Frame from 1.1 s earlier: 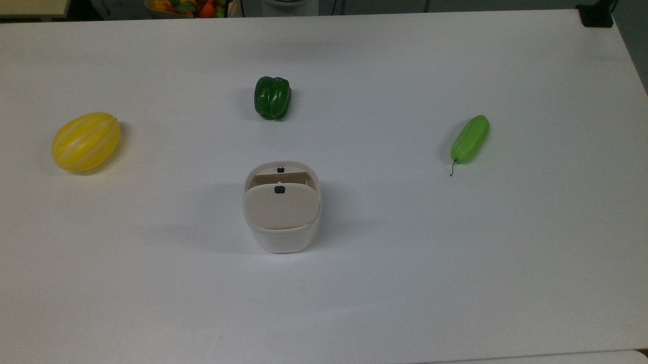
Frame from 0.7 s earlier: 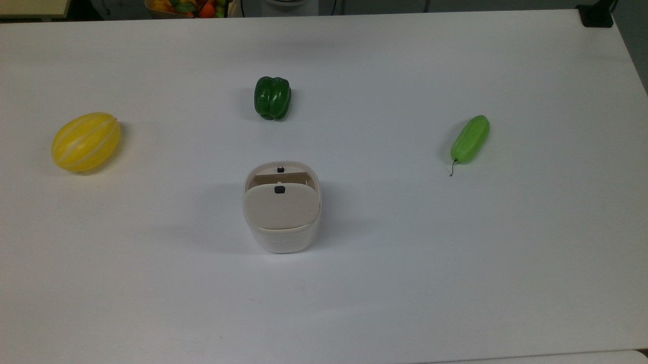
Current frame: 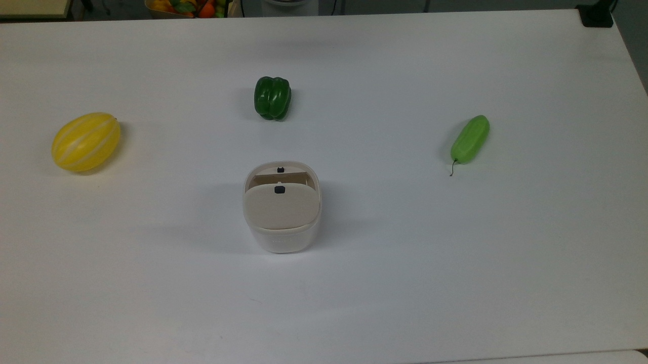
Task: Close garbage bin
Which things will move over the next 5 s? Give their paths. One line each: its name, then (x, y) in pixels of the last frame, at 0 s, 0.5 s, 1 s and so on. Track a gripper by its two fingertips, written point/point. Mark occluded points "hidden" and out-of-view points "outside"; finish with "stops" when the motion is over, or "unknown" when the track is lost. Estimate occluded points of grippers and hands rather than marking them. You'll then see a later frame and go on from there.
gripper: outside outside (164, 3)/(187, 4) (189, 61)/(190, 61) (223, 124)/(224, 124) (261, 176)/(262, 176) (270, 192)/(270, 192) (273, 194)/(274, 194) (283, 171)/(283, 171) (286, 175)/(286, 174) (286, 182)/(287, 182)

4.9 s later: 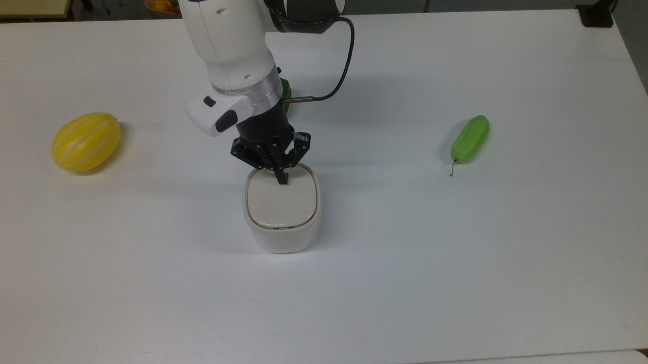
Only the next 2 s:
gripper: (286, 182)/(287, 182) (287, 183)/(287, 183) (284, 176)/(284, 175) (261, 119)/(265, 119) (227, 46)/(261, 47)

